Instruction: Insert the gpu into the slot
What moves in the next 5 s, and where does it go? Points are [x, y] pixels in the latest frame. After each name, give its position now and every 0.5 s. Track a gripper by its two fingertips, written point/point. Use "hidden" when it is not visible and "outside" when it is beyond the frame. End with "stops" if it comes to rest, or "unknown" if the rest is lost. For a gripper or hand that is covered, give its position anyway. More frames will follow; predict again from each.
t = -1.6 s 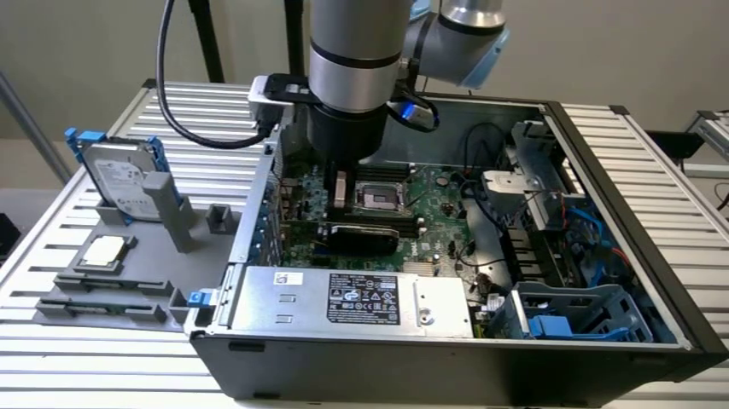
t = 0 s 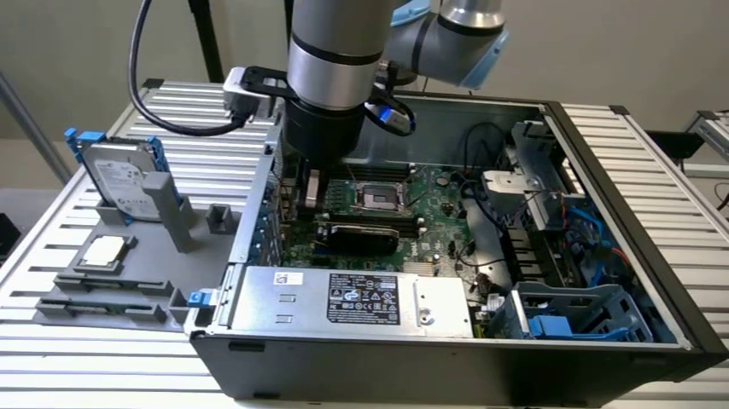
gripper: [306, 215]/[306, 215] [298, 214]/[298, 214] [294, 211]/[294, 211] [291, 209]/[291, 210] stops

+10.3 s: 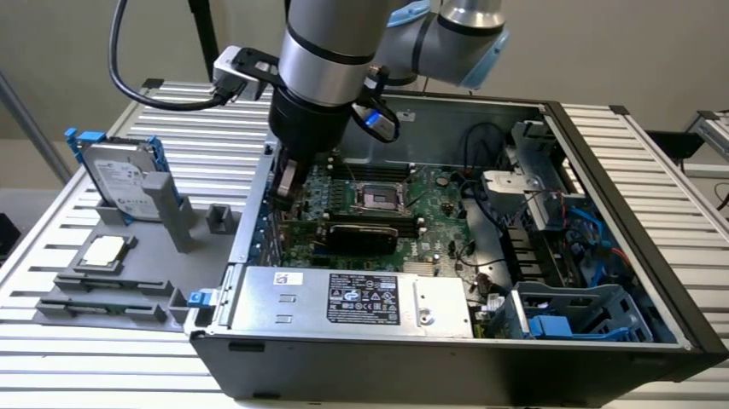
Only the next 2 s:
gripper: [284, 204]/[284, 204] [289, 203]/[289, 204] [302, 204]/[302, 204] [320, 203]/[320, 204] [339, 202]/[339, 203]

